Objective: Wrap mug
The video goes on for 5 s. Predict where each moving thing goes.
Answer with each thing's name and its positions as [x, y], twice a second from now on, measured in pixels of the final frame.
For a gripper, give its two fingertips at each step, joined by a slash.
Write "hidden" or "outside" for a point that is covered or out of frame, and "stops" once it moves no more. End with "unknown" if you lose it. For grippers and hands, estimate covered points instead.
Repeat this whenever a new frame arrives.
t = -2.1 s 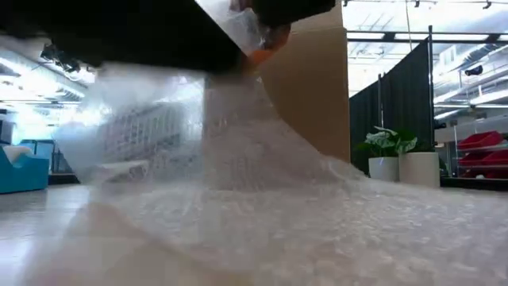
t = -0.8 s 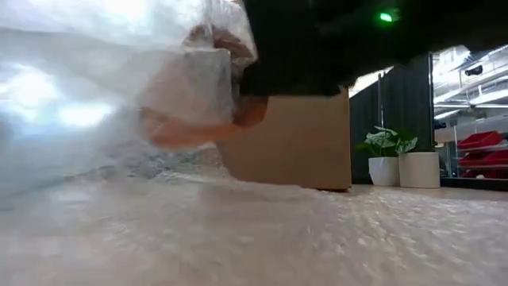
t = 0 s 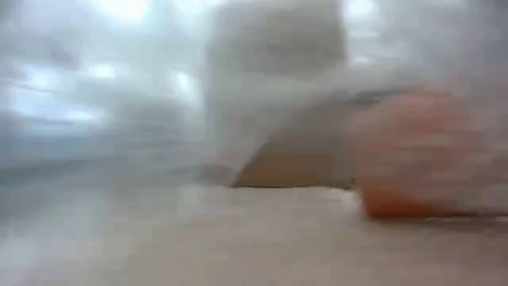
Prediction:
orange mug: [441, 151] [381, 110] [325, 48] [310, 102] [262, 131] [181, 151] [100, 171] [60, 162] [63, 146] [48, 147] hidden
bubble wrap sheet: [254, 151] [246, 151] [393, 143] [369, 144] [286, 166] [270, 181] [253, 196] [241, 198] [233, 195] [211, 192] [162, 182]
left gripper: outside outside [369, 151]/[353, 103] [323, 143]/[311, 107] [165, 167]/[156, 133] [140, 127]/[140, 101] [114, 87]/[125, 68] [94, 60]/[114, 44] [87, 49]/[111, 33] outside [16, 56]/[32, 40]
right gripper: [444, 159]/[437, 119] [389, 123]/[389, 87] [349, 36]/[349, 8] [326, 89]/[326, 53] [252, 132]/[251, 95] [180, 155]/[178, 115] [108, 178]/[105, 135] [72, 177]/[71, 131] [75, 166]/[75, 121] [106, 158]/[107, 119] [255, 143]/[260, 119]

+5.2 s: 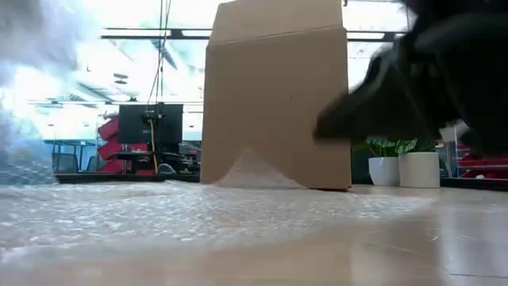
orange mug: hidden [2, 107] [21, 113] [40, 118] [60, 123] [93, 109] [96, 110] [82, 109] [53, 112] [32, 130] [51, 134]
bubble wrap sheet: [143, 179] [151, 167] [175, 168] [198, 169] [222, 171] [229, 174] [228, 175] [220, 173] [196, 161] [175, 150] [175, 154]
left gripper: [16, 56]/[32, 40] outside outside outside [119, 36]/[139, 20] [131, 48]/[152, 26] [130, 61]/[150, 37] [108, 58]/[128, 36] [68, 53]/[88, 33] [44, 75]/[66, 58] [43, 83]/[67, 64]
right gripper: [314, 137]/[321, 119] [347, 200]/[353, 187] [369, 191]/[372, 179] [391, 182]/[390, 171] [413, 173]/[409, 163] outside outside [407, 130]/[412, 119] [432, 196]/[429, 184] [459, 182]/[456, 171] [403, 199]/[396, 190]

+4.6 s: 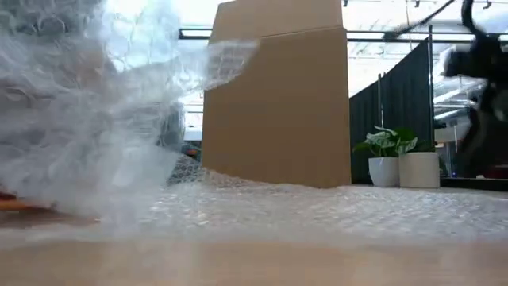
orange mug: [32, 131] [56, 135] [89, 119] [102, 115] [106, 116] [104, 116] [87, 96] [64, 66] [103, 65] [75, 131] [41, 137]
bubble wrap sheet: [175, 151] [175, 155] [198, 168] [202, 171] [202, 171] [212, 180] [217, 192] [221, 204] [222, 207] [246, 192] [226, 204]
left gripper: [40, 79]/[63, 64] [44, 83]/[67, 64] [34, 57]/[58, 34] [29, 61]/[56, 31] [28, 64]/[56, 32] [21, 60]/[46, 32] outside outside outside outside outside
right gripper: [459, 176]/[456, 165] [389, 205]/[381, 196] [410, 199]/[401, 187] [402, 164]/[397, 151] [251, 114]/[233, 89] [157, 116]/[147, 79] [124, 87]/[116, 51] [97, 60]/[89, 28] [127, 71]/[115, 36] [60, 143]/[56, 111] [34, 143]/[30, 108]

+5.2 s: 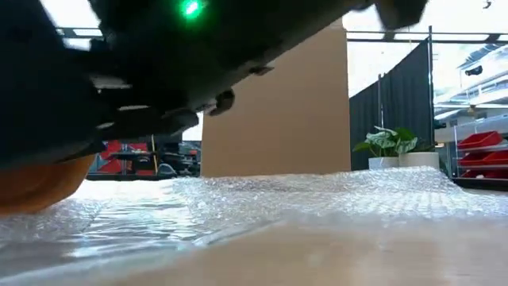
orange mug: [28, 139] [36, 141] [40, 143] [49, 139] [58, 135] [67, 131] [60, 132] [52, 133] [44, 133] [40, 141] [33, 143]
bubble wrap sheet: [218, 208] [202, 203] [202, 205] [206, 200] [210, 195] [214, 191] [208, 192] [201, 193] [194, 195] [194, 201] [194, 203]
left gripper: outside outside [28, 95]/[48, 79] outside outside outside outside outside [8, 71]/[28, 60] [8, 78]/[28, 66] [11, 83]/[34, 71]
right gripper: [24, 143]/[20, 107] [86, 14]/[87, 0] [17, 107]/[28, 79] [29, 122]/[29, 91] [40, 136]/[30, 103] [52, 151]/[32, 115] [46, 122]/[30, 90] [41, 93]/[29, 64] [36, 64]/[28, 38] [16, 136]/[11, 102] [9, 160]/[5, 118]

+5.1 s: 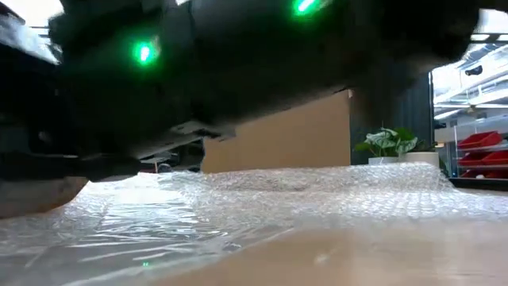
orange mug: [32, 143] [33, 143] [38, 140] [48, 138] [48, 150] [47, 151] [44, 153] [52, 153] [63, 151] stops
bubble wrap sheet: [194, 203] [187, 195] [189, 195] [193, 185] [187, 172] [187, 175] [187, 179] [187, 171] [183, 168] [159, 151] [175, 168]
left gripper: [12, 83]/[36, 71] [12, 83]/[36, 71] [13, 82]/[37, 70] [23, 82]/[47, 71] [47, 78]/[70, 70] [24, 31]/[41, 23] [4, 68]/[16, 52] [8, 91]/[28, 79] [28, 111]/[52, 95] stops
right gripper: [8, 163]/[4, 119] [12, 36]/[4, 12] [17, 123]/[8, 91] [32, 145]/[17, 114] [48, 168]/[24, 140] [46, 171]/[22, 143] [36, 175]/[12, 143] [48, 171]/[20, 139] [40, 131]/[8, 91] outside [22, 91]/[4, 66]

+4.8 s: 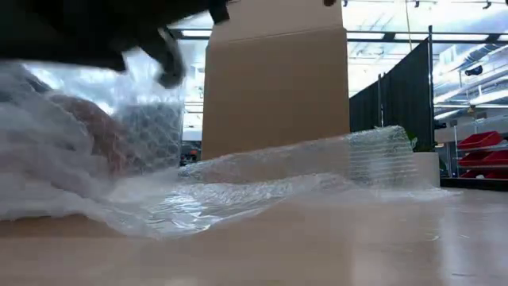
orange mug: [63, 153] [57, 153] [56, 154] [62, 153] [63, 151] [61, 153] [51, 155] [48, 155] [49, 154] [51, 153] [59, 152]
bubble wrap sheet: [163, 159] [195, 181] [190, 165] [171, 153] [167, 148] [178, 166] [191, 164] [194, 171] [193, 171] [191, 171] [179, 166]
right gripper: [16, 52]/[0, 28] [32, 150]/[10, 123] [48, 175]/[18, 150] [102, 102]/[91, 87] [150, 52]/[155, 43] [32, 168]/[13, 125] [49, 180]/[17, 149] [55, 185]/[20, 157] [54, 174]/[20, 150] [52, 163]/[20, 142] [74, 145]/[39, 108]

